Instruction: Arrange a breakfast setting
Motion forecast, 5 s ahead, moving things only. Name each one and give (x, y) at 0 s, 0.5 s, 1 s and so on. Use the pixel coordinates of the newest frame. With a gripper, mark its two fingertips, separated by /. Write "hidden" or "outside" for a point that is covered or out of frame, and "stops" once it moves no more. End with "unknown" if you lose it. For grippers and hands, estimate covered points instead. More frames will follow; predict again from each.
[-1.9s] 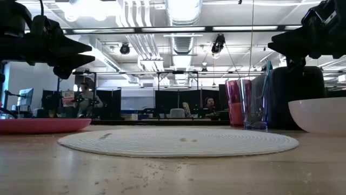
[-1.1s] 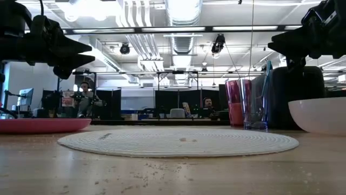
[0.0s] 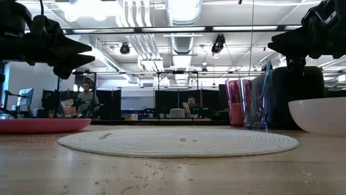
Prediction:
robot's left gripper: (94, 59)/(92, 50) (94, 59)/(92, 50) (94, 59)/(92, 50) (94, 59)/(92, 50) (94, 59)/(92, 50) (94, 59)/(92, 50) (94, 59)/(92, 50) (94, 59)/(92, 50) (94, 55)/(91, 48) (94, 41)/(90, 31) (95, 28)/(89, 17)

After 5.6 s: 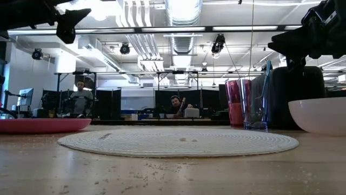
robot's left gripper: (92, 9)/outside (77, 4)/outside (61, 14)/(38, 5) (43, 24)/(15, 19) (20, 24)/outside (23, 27)/outside (31, 38)/outside (51, 17)/(19, 4) outside (70, 1)/outside (70, 16)/(75, 1)

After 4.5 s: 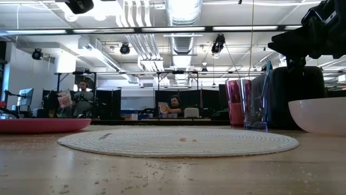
robot's left gripper: (70, 1)/outside (70, 16)/(75, 1) (66, 18)/(80, 8) (75, 19)/(91, 12) (60, 20)/(79, 14) (42, 5)/outside (40, 17)/(75, 5) (50, 8)/outside (50, 22)/(82, 7) outside/(30, 26) outside/(7, 41)

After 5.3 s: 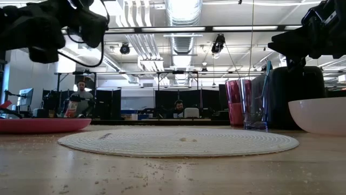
Pumpkin O's cereal box: hidden hidden hidden hidden hidden hidden (19, 62) (112, 53) (157, 51) (162, 63) (163, 67)
robot's left gripper: outside outside outside outside outside outside outside (107, 16)/(107, 16) (135, 42)/(135, 42) (137, 55)/(137, 55) (140, 63)/(140, 63)

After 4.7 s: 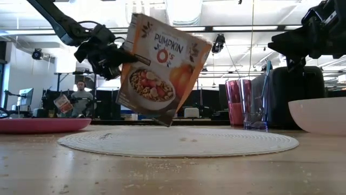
Pumpkin O's cereal box: (161, 69) (164, 66) (170, 69) (184, 57) (188, 73) (184, 82) (179, 83) (180, 85) (178, 86) (176, 87) (176, 87)
robot's left gripper: (138, 60)/(138, 60) (141, 57)/(141, 57) (146, 58)/(146, 58) (156, 53)/(156, 53) (163, 68)/(163, 68) (160, 83)/(160, 83) (158, 88)/(158, 88) (160, 85)/(160, 85) (159, 86)/(159, 86) (157, 87)/(156, 88) (155, 88)/(153, 88)

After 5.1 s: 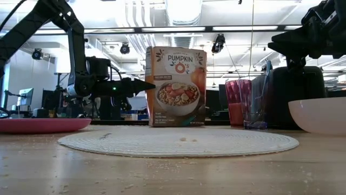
robot's left gripper: (155, 86)/(153, 86) (151, 84)/(150, 82) (143, 71)/(140, 66) (140, 50)/(134, 28) (142, 30)/(126, 6) (140, 27)/(123, 5) (140, 37)/(127, 14) (144, 45)/(133, 25) (140, 39)/(130, 20) (144, 21)/(135, 1) (144, 40)/(146, 24)

